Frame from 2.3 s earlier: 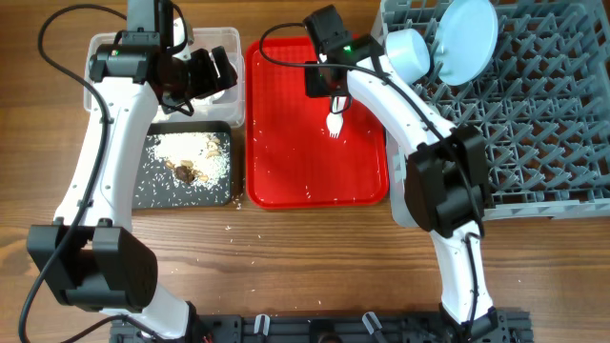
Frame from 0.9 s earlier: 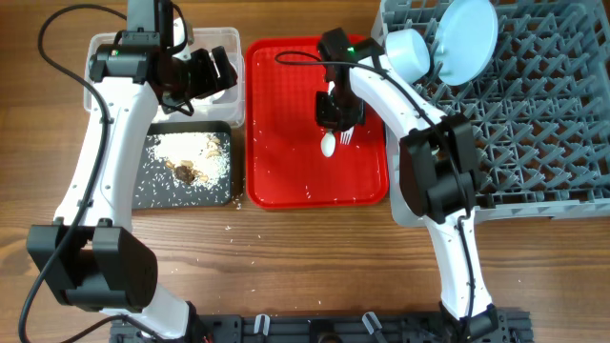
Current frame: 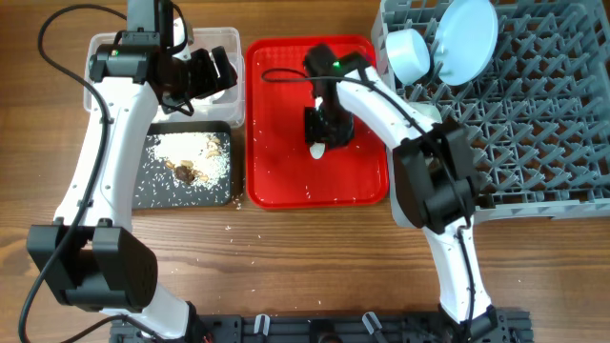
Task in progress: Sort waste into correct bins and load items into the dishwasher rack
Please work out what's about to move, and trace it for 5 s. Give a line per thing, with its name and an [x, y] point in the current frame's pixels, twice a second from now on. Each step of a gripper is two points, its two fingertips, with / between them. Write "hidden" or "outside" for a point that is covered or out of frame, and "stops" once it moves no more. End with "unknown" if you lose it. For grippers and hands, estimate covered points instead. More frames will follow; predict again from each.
white plastic spoon: [318, 127] [318, 127] [328, 116] hidden [476, 118] hidden [469, 126] stops
white plastic fork: hidden hidden [351, 112] [351, 112] [351, 112] [351, 112] [350, 112] [347, 114] [366, 120] [420, 125] [473, 131]
robot's right gripper: [310, 146]/[329, 148] [313, 147]/[320, 148] [328, 133]/[329, 133] [503, 94]/[505, 95] [449, 91]/[476, 108] [335, 100]/[355, 106] [337, 123]/[355, 128] [343, 127]/[349, 130] [340, 127]/[347, 129] [431, 103]/[440, 107] [472, 124]/[501, 142]

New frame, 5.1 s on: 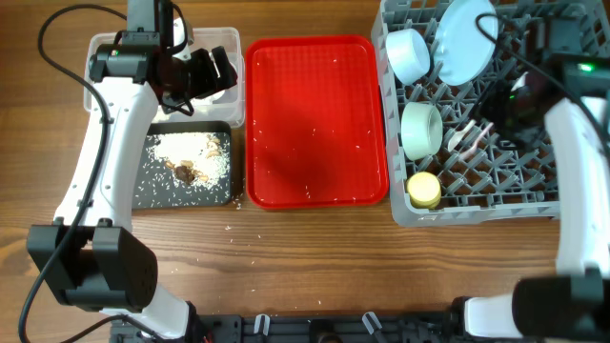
robot's left gripper: [192, 94]/[235, 76] [192, 94]/[235, 76] [192, 94]/[235, 76] [192, 94]/[235, 76] [192, 94]/[235, 76] [192, 94]/[235, 76] [160, 58]/[212, 45] [156, 154]/[205, 154] [162, 182]/[209, 182] stops
robot's right gripper: [477, 114]/[509, 133] [482, 145]/[537, 173] [448, 150]/[505, 145] [421, 184]/[469, 175] [423, 180]/[472, 170] stops

